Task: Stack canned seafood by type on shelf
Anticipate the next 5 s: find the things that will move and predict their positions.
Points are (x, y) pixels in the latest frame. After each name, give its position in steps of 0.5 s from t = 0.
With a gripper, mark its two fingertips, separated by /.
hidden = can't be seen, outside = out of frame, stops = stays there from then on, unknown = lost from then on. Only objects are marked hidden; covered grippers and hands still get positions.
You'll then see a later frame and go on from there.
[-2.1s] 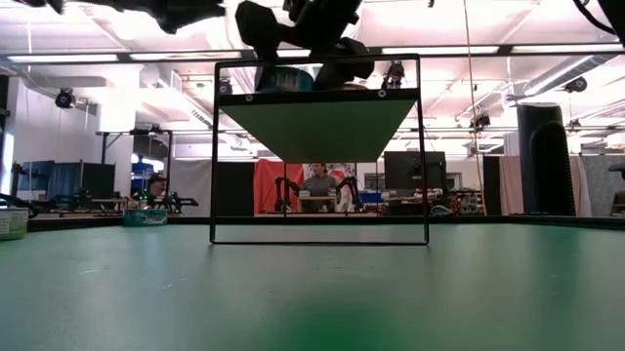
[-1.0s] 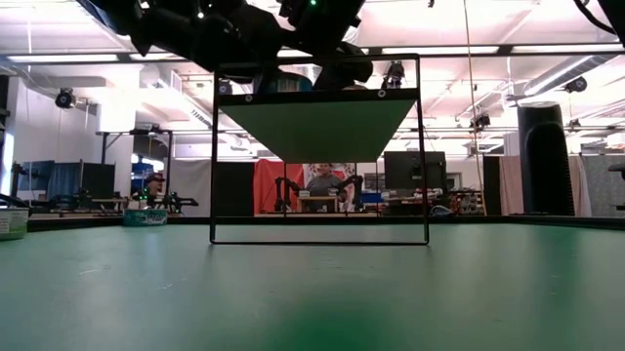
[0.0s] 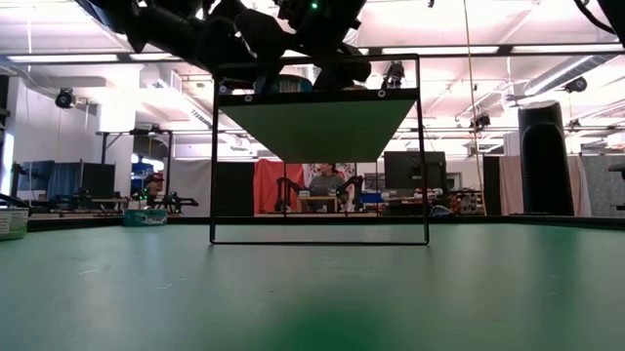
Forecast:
left gripper: (275, 84)/(270, 81) (270, 86)/(265, 83) (258, 90)/(253, 88) (258, 90)/(253, 88) (258, 90)/(253, 88) (281, 42)/(273, 39) (231, 44)/(231, 30) (182, 45)/(188, 21) (164, 37)/(159, 32) (185, 70)/(181, 65) (148, 29)/(132, 15)
right gripper: (258, 97)/(312, 94) (258, 97)/(312, 94) (256, 96)/(311, 92) (258, 94)/(312, 91) (278, 94)/(325, 92) (284, 59)/(326, 79) (280, 50)/(321, 67) (275, 41)/(315, 55) (273, 26)/(311, 38) outside outside

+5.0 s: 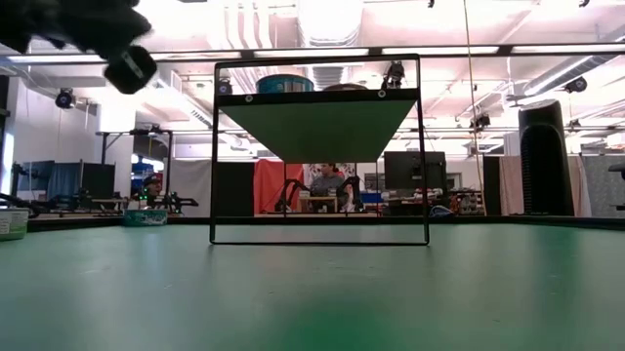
teal tuna can: hidden hidden hidden hidden hidden (0, 239) (15, 242) (280, 237) (479, 235) (426, 238) (428, 239)
left gripper: (148, 29)/(132, 15) outside outside outside outside outside outside outside (152, 227)/(158, 215) (292, 262)/(295, 253) (354, 267)/(355, 257)
right gripper: outside outside outside outside outside outside (280, 34)/(294, 114) (427, 128)/(463, 167) (528, 204)/(581, 217) (455, 212)/(506, 254) (437, 219)/(468, 270)

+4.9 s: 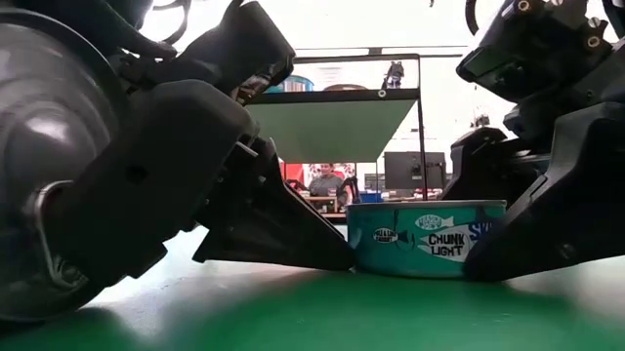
teal tuna can: (427, 239) (434, 238) (450, 221) hidden hidden (362, 80) (345, 94) (345, 95) (347, 95) (355, 94) (364, 94)
dark blue pull-tab can: (15, 166) (9, 163) (12, 163) (34, 170) (60, 176) (82, 181) (88, 183) (78, 181) (89, 182) stops
black metal frame shelf: (319, 149) (319, 149) (319, 149) (319, 149) (319, 149) (313, 149) (301, 149) (297, 149) (302, 149) (311, 149) (319, 149)
left gripper: (350, 266)/(352, 256) (368, 268)/(370, 258) (389, 251)/(391, 241) outside outside (354, 31)/(359, 24) (352, 50)/(354, 44) (347, 56)/(349, 50) (356, 79)/(360, 74) (365, 79)/(369, 74) (374, 75)/(378, 70)
right gripper: (437, 219)/(469, 270) (436, 219)/(467, 270) (444, 207)/(485, 248) outside outside (361, 73)/(371, 81) (348, 93)/(363, 96) (348, 93)/(361, 97) (355, 91)/(369, 97) (363, 90)/(378, 97) (370, 88)/(386, 98)

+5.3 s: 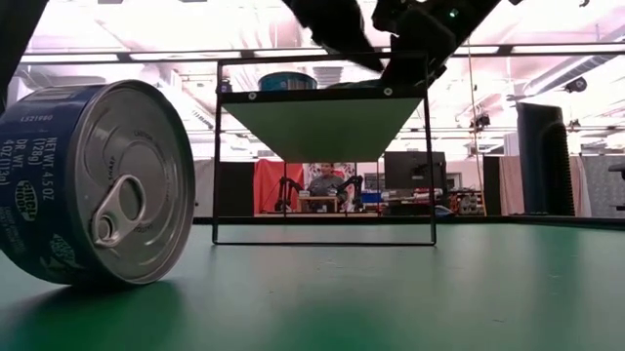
left gripper: (379, 72)/(383, 67) (367, 85)/(376, 79) (362, 90)/(373, 85) (361, 91)/(371, 85) (354, 95)/(364, 90) (329, 78)/(337, 73) (277, 28)/(280, 23) (221, 92)/(229, 88) (162, 160)/(190, 154) (143, 199)/(187, 196) (121, 215)/(169, 214)
right gripper: (374, 88)/(391, 98) (377, 86)/(398, 107) (385, 86)/(400, 119) (402, 96)/(404, 128) (409, 101)/(404, 129) (409, 100)/(404, 128) (410, 100)/(406, 130) (425, 146)/(423, 167) (431, 150)/(431, 177) (445, 166)/(445, 190) (450, 169)/(451, 191)

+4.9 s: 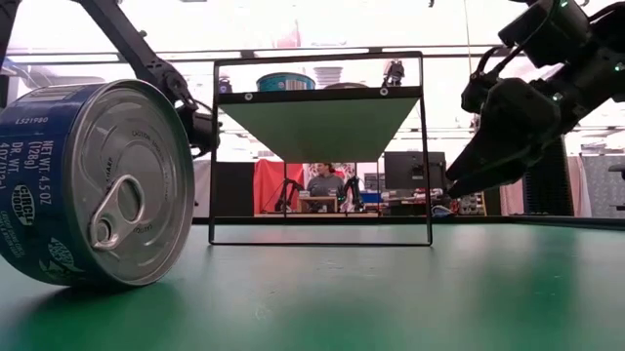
teal tuna can: hidden hidden hidden hidden (5, 249) hidden hidden hidden hidden hidden (5, 271)
dark blue pull-tab can: (87, 182) (87, 182) (87, 182) (87, 182) (87, 182) (87, 182) (87, 182) (87, 182) (87, 182) (87, 182) (102, 185)
left gripper: (127, 214)/(174, 214) (98, 216)/(150, 211) (68, 218)/(126, 208) (39, 219)/(103, 205) outside outside outside outside outside outside outside
right gripper: (447, 175)/(449, 194) (462, 144)/(456, 179) (476, 113)/(462, 163) (490, 82)/(469, 148) (557, 0)/(495, 92) (469, 0)/(414, 11) outside outside outside outside (461, 51)/(605, 34)

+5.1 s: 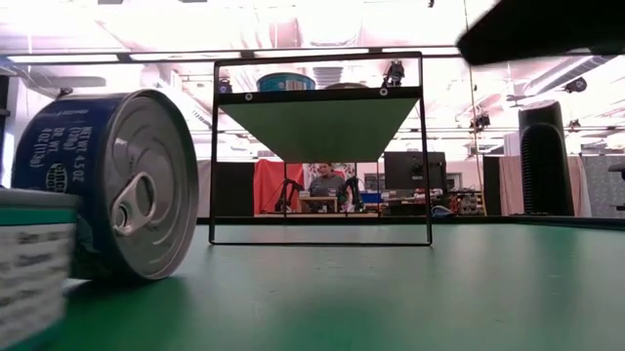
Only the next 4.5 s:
teal tuna can: (5, 271) (83, 268) (485, 237) (519, 227) (519, 227) (527, 232) (531, 241) (535, 250) (525, 254) (504, 254)
dark blue pull-tab can: (104, 185) (98, 183) (252, 200) hidden (174, 205) (139, 206) hidden hidden hidden (157, 205)
left gripper: outside outside (260, 253)/(258, 182) (285, 257)/(286, 189) (84, 127)/(116, 95) (98, 164)/(102, 156) (221, 212)/(226, 201) (345, 260)/(351, 245) (395, 275)/(401, 261) (395, 268)/(401, 257)
right gripper: (461, 51)/(605, 34) (457, 124)/(615, 73) (426, 175)/(576, 63) (473, 125)/(527, 100) (511, 167)/(552, 132) (501, 203)/(508, 213) (500, 208)/(557, 219) (499, 213)/(605, 226) (482, 214)/(611, 234) (455, 214)/(587, 242)

